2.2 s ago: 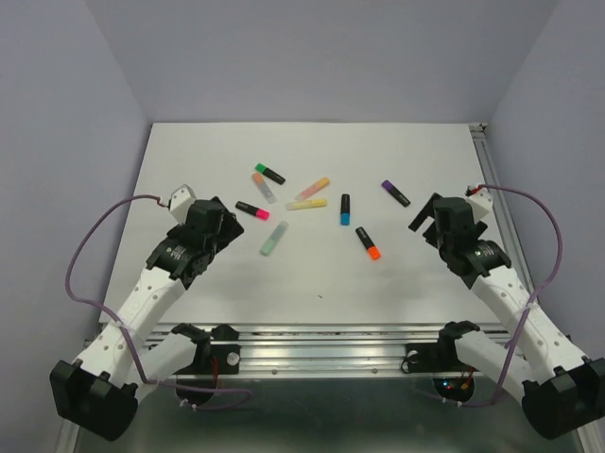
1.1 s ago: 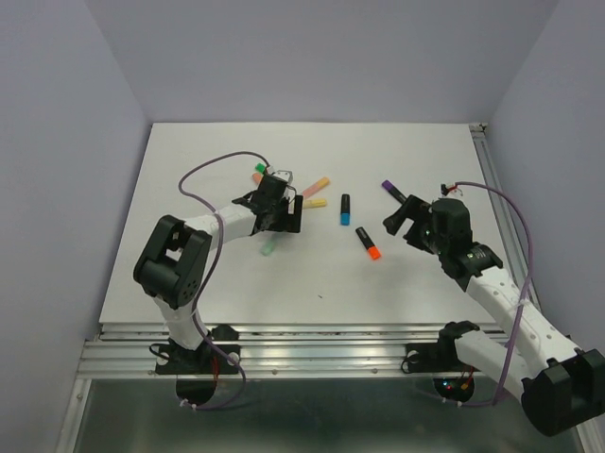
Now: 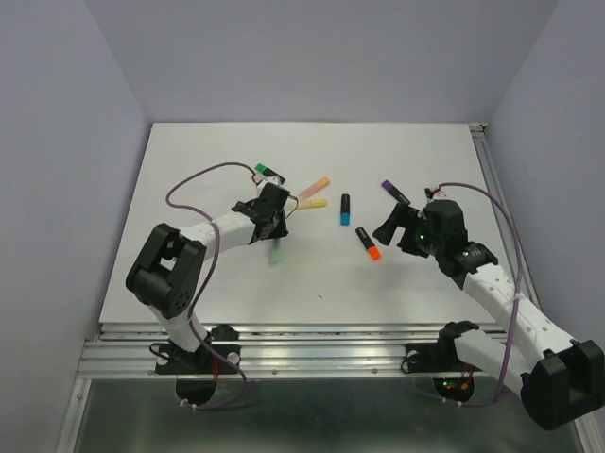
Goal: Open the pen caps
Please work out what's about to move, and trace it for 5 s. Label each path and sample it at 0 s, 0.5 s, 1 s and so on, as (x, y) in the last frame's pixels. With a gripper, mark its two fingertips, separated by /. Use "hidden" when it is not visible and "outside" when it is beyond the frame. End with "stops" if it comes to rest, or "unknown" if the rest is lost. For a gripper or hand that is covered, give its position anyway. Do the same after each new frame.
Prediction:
pale green highlighter: (276, 245) (294, 235) (294, 233) (295, 230) (264, 206) (222, 205) (200, 226) (199, 229) (199, 229) hidden hidden
pale green cap: (275, 258) (298, 246) (300, 247) (302, 249) (315, 264) (334, 263) hidden hidden (431, 249) hidden hidden
robot's left gripper: (274, 232)/(282, 231) (285, 218)/(292, 214) (292, 229)/(300, 224) (289, 226)/(296, 221) (246, 186)/(253, 179) (203, 193)/(210, 188) (192, 223)/(199, 219) (184, 226)/(209, 212) (198, 208)/(223, 190) (235, 222)/(261, 208) (235, 226)/(261, 211)
robot's right gripper: (371, 234)/(397, 242) (304, 278)/(330, 267) (293, 256)/(312, 252) (297, 259)/(301, 258) (303, 303)/(306, 300) (380, 239)/(386, 241) (428, 249)/(433, 252) (420, 243)/(441, 254) (397, 220)/(424, 230) (359, 256)/(389, 253) (362, 257)/(387, 252)

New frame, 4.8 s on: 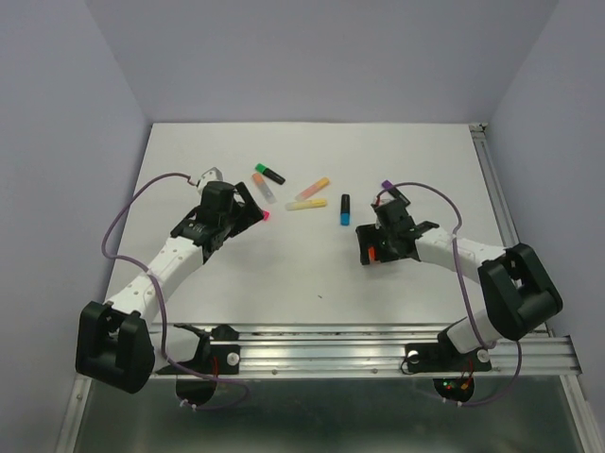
black and orange highlighter: (369, 243) hidden hidden (329, 238) (325, 243) (323, 242) (255, 196) (231, 227) (221, 235) stops
bright orange cap: (372, 254) hidden hidden (336, 249) (330, 254) (328, 255) (337, 298) hidden hidden (413, 260) (413, 260)
robot's left gripper: (235, 226)/(261, 212) (235, 227)/(261, 212) (255, 231)/(279, 219) (304, 242)/(327, 233) (321, 237)/(330, 233) (325, 234)/(329, 233) (250, 187)/(252, 184) (224, 219)/(227, 217) (211, 228)/(215, 226) (201, 231)/(225, 217) (217, 209)/(239, 191)
robot's right gripper: (362, 259)/(389, 255) (367, 255)/(378, 253) (363, 258)/(371, 256) (332, 256)/(337, 253) (326, 259)/(331, 257) (324, 262)/(330, 260) (334, 303)/(339, 300) (373, 259)/(381, 260) (407, 255)/(415, 258) (403, 251)/(428, 258) (386, 226)/(416, 234)

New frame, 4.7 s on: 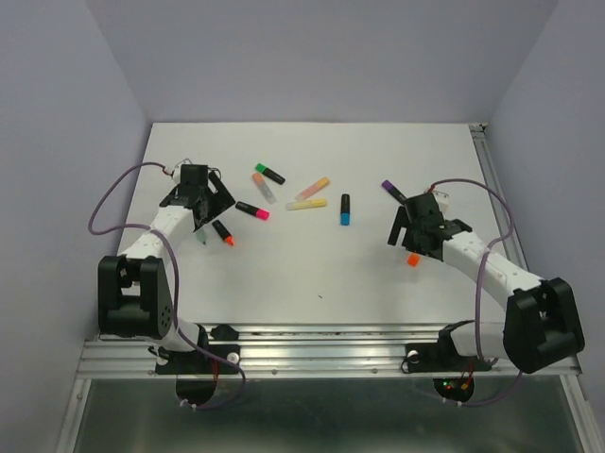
black and pink highlighter: (252, 210) (252, 210) (252, 210) (251, 212) (250, 214) (252, 223) (294, 220) (306, 227) (306, 226) (306, 226) (284, 215)
pink cap: (263, 214) (263, 214) (263, 214) (261, 217) (257, 221) (258, 230) (299, 228) (311, 237) hidden (311, 237) (311, 260)
robot's left gripper: (205, 220)/(230, 204) (228, 208)/(251, 190) (231, 212)/(252, 194) (235, 218)/(256, 201) (243, 214)/(250, 208) (245, 221)/(252, 215) (285, 212)/(292, 206) (300, 223)/(308, 218) (305, 224)/(312, 219) (302, 225)/(310, 219) (281, 211)/(288, 204)
robot's right gripper: (397, 240)/(428, 250) (388, 223)/(417, 233) (391, 226)/(421, 237) (391, 228)/(420, 239) (391, 228)/(421, 239) (377, 234)/(405, 241) (319, 271)/(343, 264) (304, 252)/(326, 246) (302, 241)/(316, 238) (306, 244)/(311, 243) (301, 277)/(304, 276)

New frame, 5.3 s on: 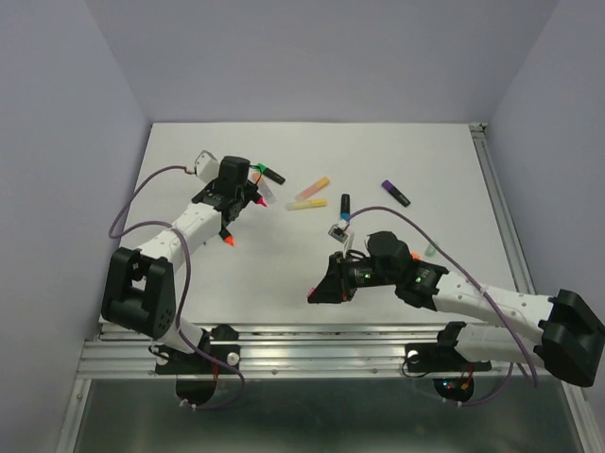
black and pink highlighter: (255, 196) (244, 214) (238, 224) (236, 226) (235, 226) (235, 226) (235, 226) (235, 226) (235, 226) hidden (235, 226)
pink cap: (313, 293) hidden hidden hidden (406, 263) stops
grey and peach highlighter: (264, 188) (264, 188) (264, 188) (264, 188) (264, 188) (264, 188) (264, 188) (260, 193) (255, 199) (275, 193) (326, 216)
peach cap: (257, 178) (257, 178) (257, 178) (257, 178) hidden hidden hidden hidden hidden (280, 179) (329, 206)
robot's left gripper: (245, 194)/(251, 186) (236, 209)/(244, 204) (230, 222)/(238, 218) (226, 222)/(242, 214) (237, 196)/(261, 183) (250, 194)/(274, 183) (255, 196)/(278, 188) (260, 198)/(271, 195) (257, 201)/(264, 198) (271, 205)/(279, 204) (319, 232)/(327, 235)
robot's right gripper: (307, 299)/(309, 298) (373, 260)/(379, 261) (407, 261)/(413, 263) (400, 257)/(416, 260) (391, 233)/(423, 242) (394, 222)/(426, 233) (396, 225)/(428, 237) (397, 226)/(429, 237) (398, 224)/(430, 236) (387, 220)/(416, 229) (357, 211)/(379, 215)

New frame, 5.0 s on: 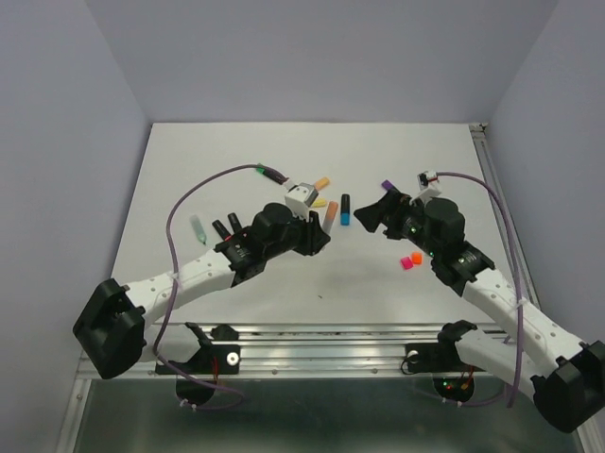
grey and peach highlighter: (329, 218) (347, 231) (353, 233) (353, 235) (350, 241) hidden hidden hidden hidden hidden hidden
peach cap: (333, 208) (351, 220) (357, 222) (357, 226) (361, 228) (377, 224) (392, 220) (400, 231) (406, 240) stops
robot's left gripper: (322, 234)/(329, 237) (342, 241)/(349, 245) (351, 241)/(359, 244) (350, 243)/(358, 246) (339, 264)/(346, 266) (333, 305)/(340, 308) (300, 262)/(309, 261) (266, 236)/(274, 233) (256, 234)/(264, 232) (247, 224)/(255, 222) (238, 223)/(255, 217)
robot's right gripper: (355, 211)/(377, 215) (347, 207)/(367, 211) (353, 210)/(358, 212) (353, 212)/(358, 213) (349, 213)/(354, 215) (379, 171)/(384, 173) (390, 200)/(395, 203) (403, 230)/(409, 233) (402, 232)/(420, 242) (399, 215)/(426, 231) (400, 214)/(427, 229)

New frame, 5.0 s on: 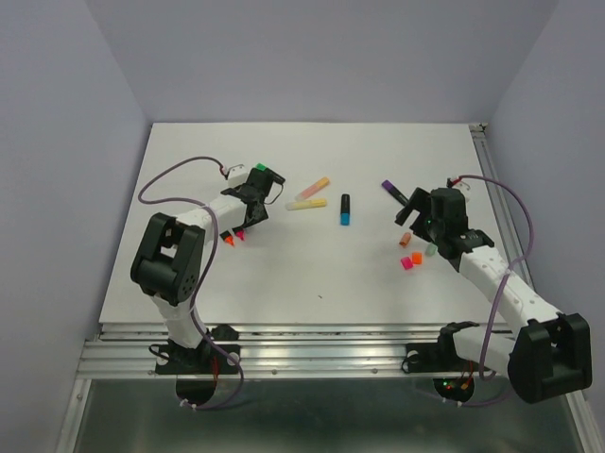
black highlighter with green cap: (270, 174) (270, 174) (270, 174) (270, 174) (270, 174) (270, 174) (269, 175) (269, 184) (287, 206) (312, 227) (321, 239)
robot's left gripper: (238, 223)/(255, 217) (240, 204)/(268, 193) (259, 182)/(284, 170) (262, 184)/(284, 168) (259, 184)/(278, 169) (255, 181)/(274, 168) (259, 180)/(269, 174) (266, 182)/(270, 180) (282, 202)/(290, 202) (317, 230)/(324, 234) (326, 237)/(334, 242)
robot's right gripper: (400, 214)/(427, 229) (401, 214)/(428, 229) (404, 218)/(432, 233) (404, 219)/(432, 234) (405, 219)/(433, 234) (405, 220)/(433, 235) (406, 221)/(433, 236) (407, 220)/(434, 236) (389, 216)/(415, 227) (339, 226)/(360, 231) (327, 220)/(346, 226)

